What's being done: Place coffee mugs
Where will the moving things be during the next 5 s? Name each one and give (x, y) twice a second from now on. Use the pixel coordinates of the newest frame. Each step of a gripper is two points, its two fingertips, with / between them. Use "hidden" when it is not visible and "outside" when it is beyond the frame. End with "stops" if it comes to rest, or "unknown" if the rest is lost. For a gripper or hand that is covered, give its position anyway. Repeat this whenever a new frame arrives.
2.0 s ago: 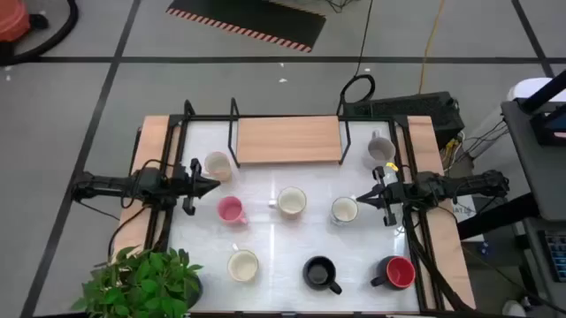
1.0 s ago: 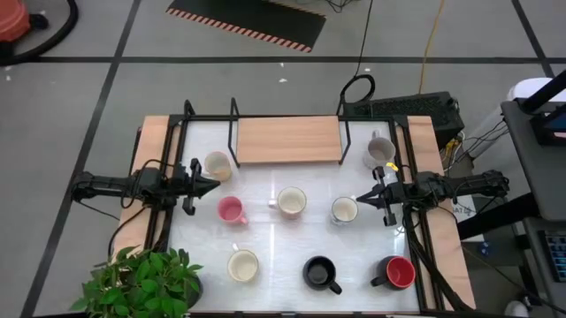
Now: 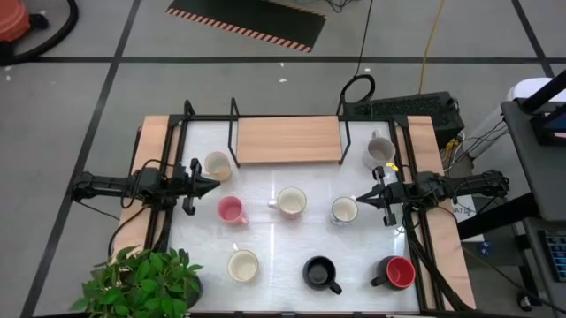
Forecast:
robot's right gripper: (356, 202)/(356, 202) (356, 202)/(356, 202) (356, 202)/(356, 202) (356, 202)/(356, 202) (356, 201)/(356, 201) (356, 201)/(356, 201) (359, 199)/(359, 199) (356, 191)/(356, 191) (349, 171)/(349, 171) (337, 169)/(337, 169) (329, 175)/(329, 175)

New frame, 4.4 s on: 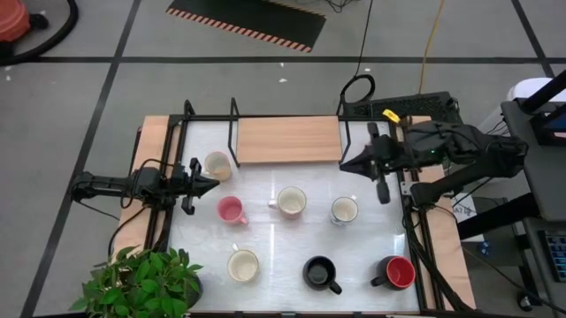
robot's left gripper: (220, 184)/(220, 184) (220, 183)/(220, 183) (217, 181)/(217, 181) (208, 171)/(208, 171) (220, 171)/(220, 171) (244, 193)/(244, 193) (249, 196)/(249, 196) stops
robot's right gripper: (340, 170)/(340, 170) (331, 173)/(331, 173) (328, 165)/(328, 165) (330, 178)/(330, 178) (337, 202)/(337, 202) (350, 204)/(350, 204) (369, 198)/(371, 193) (378, 183)/(385, 170) (387, 172)/(394, 160) (383, 172)/(388, 156) (379, 168)/(381, 155)

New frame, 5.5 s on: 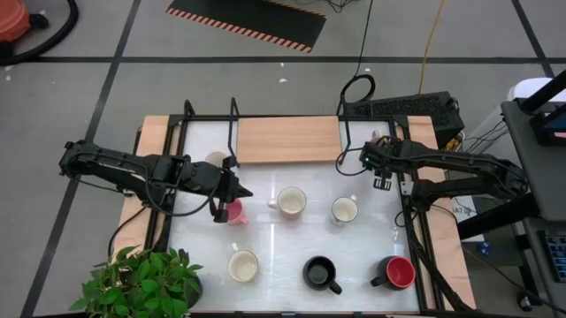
light gray mug: (379, 152) (380, 151) (381, 122) (372, 94) (347, 67) (332, 61) (328, 79) (325, 98) (322, 111) (323, 114) (326, 114)
robot's left gripper: (253, 195)/(253, 195) (253, 195)/(253, 195) (253, 195)/(253, 195) (253, 195)/(253, 195) (253, 195)/(253, 195) (255, 196)/(255, 196) (256, 198)/(256, 198) (254, 206)/(254, 206) (253, 211)/(253, 211) stops
robot's right gripper: (380, 166)/(381, 159) (381, 162)/(381, 161) (383, 139)/(383, 139) (364, 110)/(364, 110) (343, 81)/(343, 81) (330, 83)/(330, 83) (321, 105)/(321, 105) (325, 118)/(325, 118) (322, 124)/(322, 123) (325, 125)/(325, 125) (326, 126)/(326, 121)

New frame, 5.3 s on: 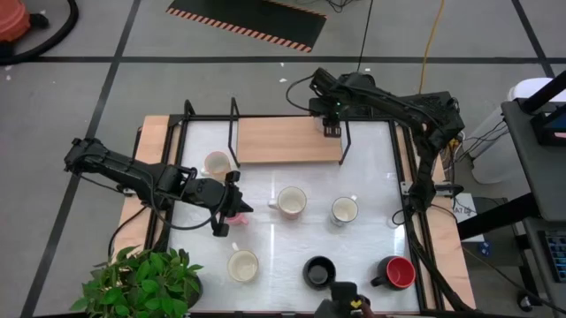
robot's left gripper: (253, 211)/(253, 211) (252, 211)/(252, 211) (249, 223)/(249, 223) (241, 221)/(241, 221) (231, 210)/(230, 219) (218, 178)/(221, 186) (213, 170)/(219, 177) (215, 167)/(221, 177) (215, 165)/(222, 176) (219, 172)/(220, 174) (205, 172)/(205, 173)
robot's right gripper: (324, 123)/(325, 115) (321, 125)/(324, 116) (308, 182)/(308, 171) (309, 206)/(308, 196) (311, 214)/(309, 202) stops

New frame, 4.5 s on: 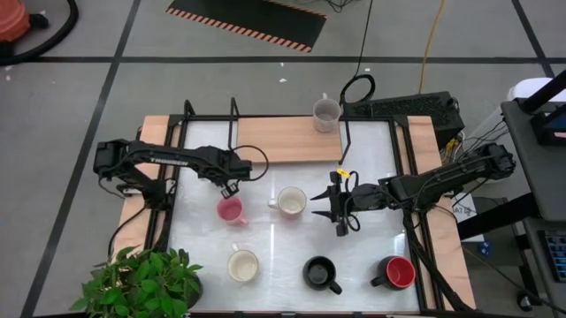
beige patterned mug: hidden hidden hidden (231, 157) (256, 179) (280, 201) (284, 205) (287, 209) stops
robot's left gripper: (219, 172)/(220, 174) (205, 172)/(205, 173) (214, 165)/(215, 166) (231, 168)/(231, 170) (251, 191)/(250, 194) (269, 207)/(267, 209) (273, 212)/(271, 213) (277, 217)/(275, 218) stops
robot's right gripper: (311, 210)/(310, 199) (311, 210)/(310, 200) (309, 210)/(308, 199) (307, 206)/(306, 195) (306, 211)/(306, 192) (296, 214)/(299, 187) (293, 222)/(292, 195) (290, 225)/(285, 199) stops

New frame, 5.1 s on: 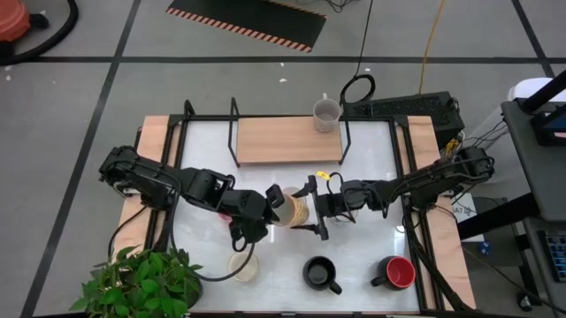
beige patterned mug: (289, 210) (289, 208) (288, 205) (289, 198) (290, 188) (293, 178) (296, 170) (297, 169) (298, 171) (295, 161) (275, 128)
robot's left gripper: (280, 218)/(278, 219) (282, 213)/(280, 216) (295, 202)/(287, 222) (298, 198)/(295, 222) (291, 184)/(291, 210) (283, 178)/(283, 196) (286, 177)/(285, 193) (291, 178)/(289, 190) (294, 185)/(293, 188) (289, 178)/(289, 180) (282, 136)/(282, 137)
robot's right gripper: (290, 227)/(285, 202) (289, 225)/(285, 200) (287, 219)/(285, 193) (285, 210)/(287, 185) (285, 200)/(290, 176) (287, 190)/(296, 167) (291, 182)/(302, 161) (292, 181)/(303, 160) (292, 182)/(303, 161) (300, 179)/(313, 156) (318, 174)/(330, 151)

